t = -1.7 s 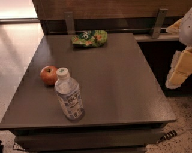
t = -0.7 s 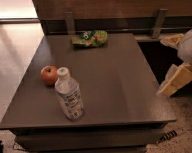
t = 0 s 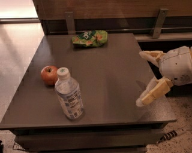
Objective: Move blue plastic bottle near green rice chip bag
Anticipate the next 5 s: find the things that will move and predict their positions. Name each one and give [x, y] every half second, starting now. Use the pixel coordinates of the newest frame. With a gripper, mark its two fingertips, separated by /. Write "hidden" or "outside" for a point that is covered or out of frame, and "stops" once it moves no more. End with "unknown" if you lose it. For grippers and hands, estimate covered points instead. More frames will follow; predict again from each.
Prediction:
blue plastic bottle: [69, 95] [69, 95] [69, 95] [69, 95] [69, 95] [69, 95] [69, 95] [69, 95] [68, 95] [76, 84] [83, 74]
robot gripper: [140, 54]/[138, 103] [126, 53]/[123, 103] [121, 53]/[117, 103] [115, 58]/[107, 107] [106, 62]/[95, 112] [94, 66]/[83, 119] [83, 70]/[71, 125] [71, 77]/[61, 118] [65, 86]/[59, 107] [73, 77]/[67, 96] [80, 67]/[75, 85]

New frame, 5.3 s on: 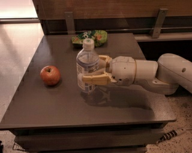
blue plastic bottle: [88, 67] [102, 43] [114, 30] [123, 23] [125, 20] [125, 20] [125, 21] [124, 25] [123, 30] stops
robot gripper: [85, 61]/[80, 77] [99, 39]/[94, 52] [111, 26]/[106, 36] [120, 19]/[115, 28] [123, 18]/[118, 26] [123, 18]/[117, 25] [123, 19]/[117, 25] [123, 23]/[117, 28] [122, 27]/[115, 33] stops

